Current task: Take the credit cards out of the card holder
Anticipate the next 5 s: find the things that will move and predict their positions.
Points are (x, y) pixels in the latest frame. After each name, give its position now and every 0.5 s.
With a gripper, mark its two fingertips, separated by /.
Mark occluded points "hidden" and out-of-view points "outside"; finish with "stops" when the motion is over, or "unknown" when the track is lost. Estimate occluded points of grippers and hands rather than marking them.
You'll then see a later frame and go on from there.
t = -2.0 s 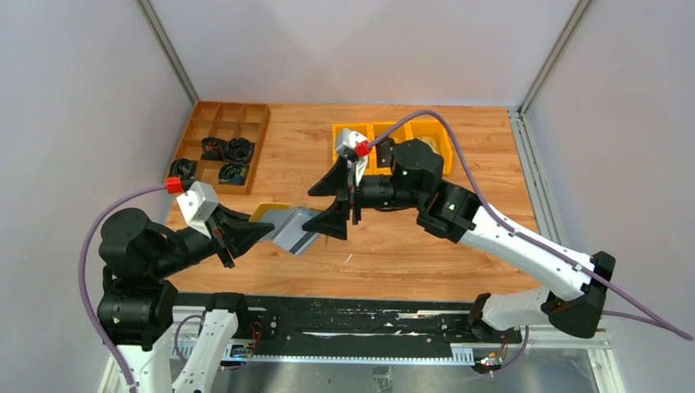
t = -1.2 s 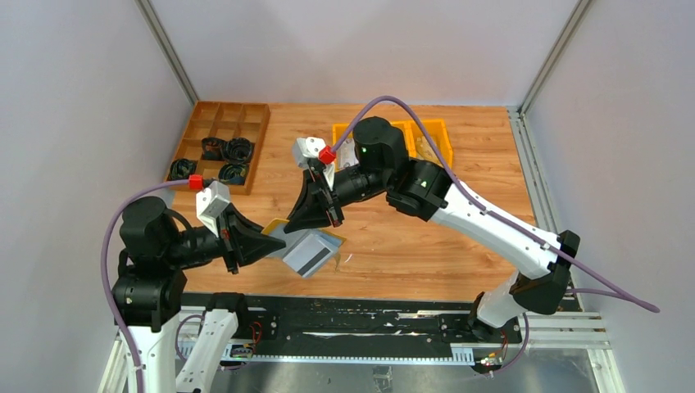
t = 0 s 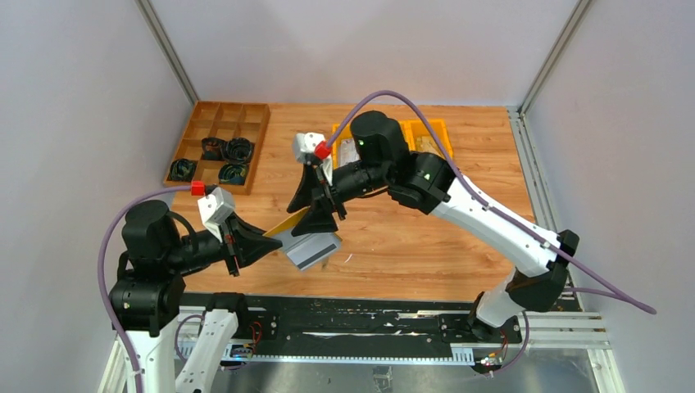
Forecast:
yellow card holder with clear sleeves: (304, 239) (302, 243) (296, 248) (294, 257) (293, 262) (291, 241) (290, 226) (291, 223) (290, 222) (289, 218) (290, 207)
silver card with black stripe: (313, 251) (308, 256) (298, 263) (295, 269) (293, 274) (290, 253) (286, 238) (285, 236) (283, 235) (280, 229) (280, 216)
robot's left gripper: (282, 240)/(282, 240) (274, 227)/(288, 262) (278, 233)/(284, 249) (282, 248)/(282, 248) (284, 252)/(284, 252) (274, 230)/(289, 266) (275, 225)/(291, 259) (279, 228)/(291, 261) (286, 229)/(290, 250) (287, 237)/(288, 242) (283, 221)/(285, 223)
robot's right gripper: (291, 233)/(286, 213) (286, 233)/(286, 233) (288, 232)/(288, 232) (289, 245)/(287, 237) (297, 257)/(295, 249) (299, 235)/(299, 235) (305, 217)/(305, 217) (307, 216)/(307, 216) (307, 216)/(307, 216) (304, 213)/(303, 210) (312, 184)/(316, 174)

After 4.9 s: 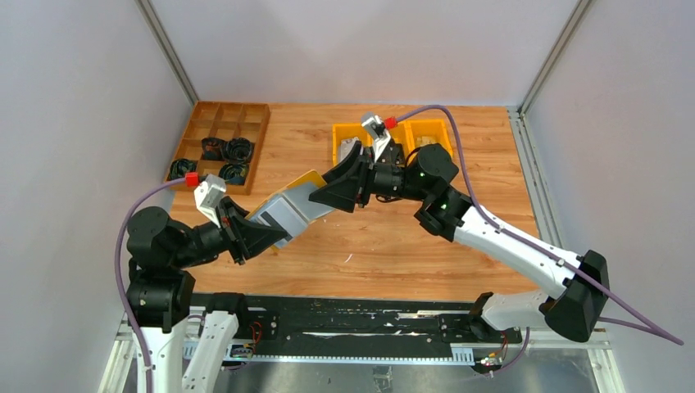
silver card with black stripe: (281, 218) (278, 212) (280, 214) (282, 222) (285, 225) (286, 225) (289, 225) (296, 223) (297, 222) (310, 209) (342, 169)
robot's right gripper: (309, 194)/(311, 183) (308, 188)/(311, 180) (295, 212)/(296, 207) (291, 213)/(291, 212) (298, 216)/(296, 215) (299, 217)/(297, 217) (305, 217)/(305, 217) (311, 215)/(311, 215) (309, 221)/(306, 219) (315, 208)/(315, 208) (358, 164)/(358, 164)

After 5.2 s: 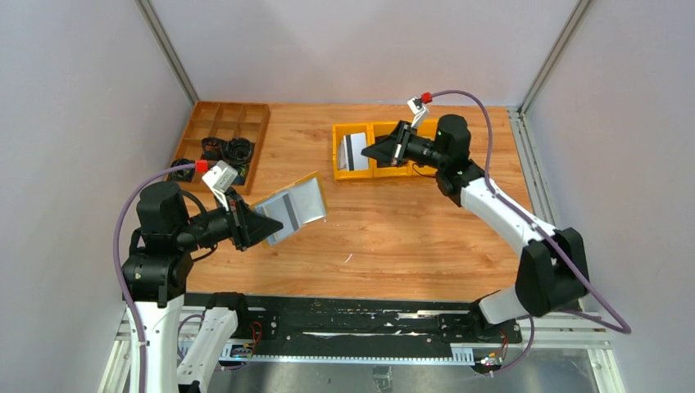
robot's left gripper: (281, 220)/(283, 222) (283, 224)/(285, 226) (285, 225)/(286, 227) (286, 226)/(287, 228) (285, 226)/(287, 228) (284, 226)/(289, 234) (285, 230)/(288, 235) (286, 234)/(288, 240) (285, 232)/(286, 236) (278, 221)/(286, 231) (282, 223)/(283, 225)
robot's right gripper: (363, 151)/(363, 151) (358, 154)/(358, 154) (346, 141)/(356, 143) (341, 156)/(338, 149) (317, 225)/(314, 208) (304, 217)/(304, 217) (305, 218)/(305, 218) (305, 220)/(305, 220) (305, 220)/(305, 220) (301, 226)/(301, 226) (319, 207)/(321, 200)

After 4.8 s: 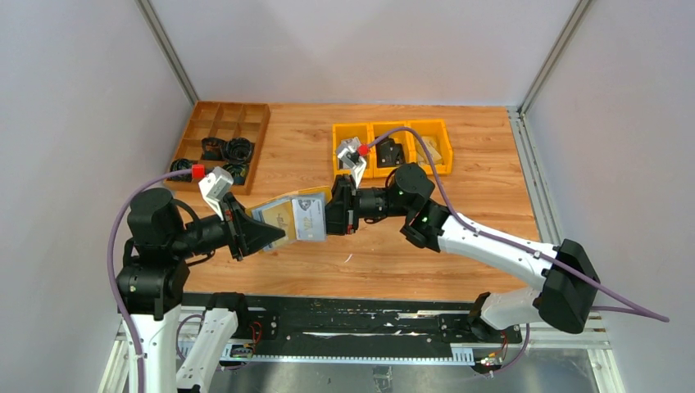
gold credit card: (278, 224) (276, 218) (275, 215) (276, 219) (278, 223) (283, 226) (293, 227) (295, 226) (287, 231) stops
robot's left gripper: (283, 227)/(285, 229) (277, 219)/(278, 221) (281, 223)/(283, 224) (285, 229)/(286, 231) (284, 227)/(287, 232) (288, 232)/(290, 237) (289, 234)/(289, 235) (289, 234)/(289, 234) (289, 234)/(292, 243) (291, 241)/(292, 244) (291, 239)/(291, 242)
robot's right gripper: (302, 227)/(302, 225) (340, 187)/(346, 177) (302, 230)/(302, 217) (299, 230)/(298, 220) (290, 224)/(290, 223) (296, 224)/(296, 224) (308, 225)/(308, 225) (308, 228)/(307, 225) (295, 234)/(295, 234) (297, 233)/(297, 233) (304, 233)/(304, 233)

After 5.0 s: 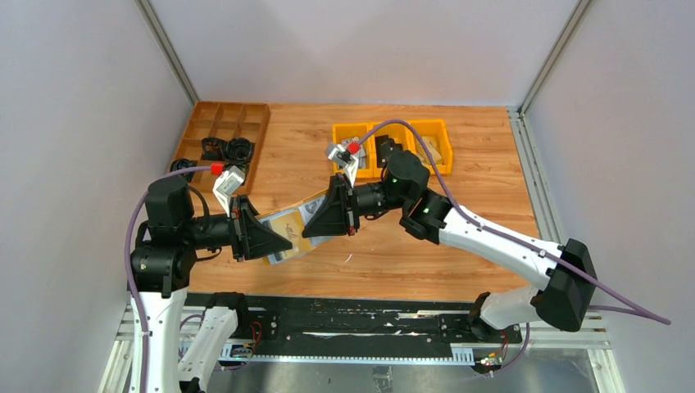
yellow card holder with clear sleeves: (295, 227) (292, 224) (292, 223) (290, 216) (289, 212) (291, 208) (293, 207) (293, 207) (293, 210) (292, 214) (292, 221)
silver card with black stripe: (352, 154) (352, 154) (352, 154) (352, 154) (352, 154) (352, 154) (352, 154) (352, 154) (351, 157) (345, 168) (335, 190)
gold credit card: (292, 233) (294, 228) (293, 226) (338, 188) (421, 146) (427, 148) (429, 152) (429, 152) (428, 149) (423, 156) (413, 181)
yellow three-compartment bin: (392, 149) (392, 149) (392, 149) (392, 149) (392, 149) (392, 149) (392, 149) (392, 149) (391, 149) (386, 160) (375, 185)
robot's left gripper: (291, 239)/(291, 242) (290, 237)/(290, 239) (289, 235)/(290, 237) (286, 227)/(288, 229) (285, 223)/(286, 225) (286, 220)/(288, 222) (288, 218)/(289, 220) (288, 219)/(289, 221) (287, 221)/(288, 223) (287, 226)/(288, 228) (287, 234)/(288, 236)
robot's right gripper: (303, 233)/(303, 233) (306, 225)/(306, 224) (299, 221)/(299, 221) (337, 191)/(337, 191) (424, 139)/(424, 139) (438, 129)/(438, 129) (428, 138)/(432, 138) (396, 118)/(414, 116) (368, 158)/(377, 156) (363, 170)/(368, 169) (347, 193)/(363, 192)

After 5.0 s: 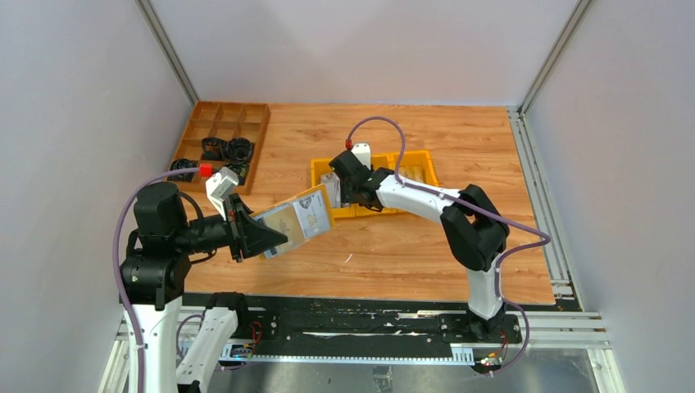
yellow card holder with clear sleeves: (292, 221) (290, 213) (286, 190) (284, 190) (283, 191) (284, 213) (284, 235) (285, 254) (283, 239) (284, 234) (294, 237)
robot's left gripper: (287, 233)/(288, 236) (285, 224)/(286, 227) (282, 196)/(283, 198) (287, 203)/(288, 205) (286, 206)/(291, 215) (282, 212)/(291, 236) (279, 213)/(288, 236) (291, 233)/(291, 234) (284, 213)/(285, 213) (280, 210)/(280, 210) (284, 231)/(291, 242)
robot's right gripper: (348, 194)/(362, 193) (340, 171)/(363, 167) (331, 213)/(337, 202) (307, 193)/(307, 190) (309, 186)/(309, 186) (312, 197)/(312, 197) (313, 233)/(313, 233) (296, 239)/(295, 235) (296, 246)/(292, 235) (289, 229)/(287, 228) (299, 230)/(299, 230)

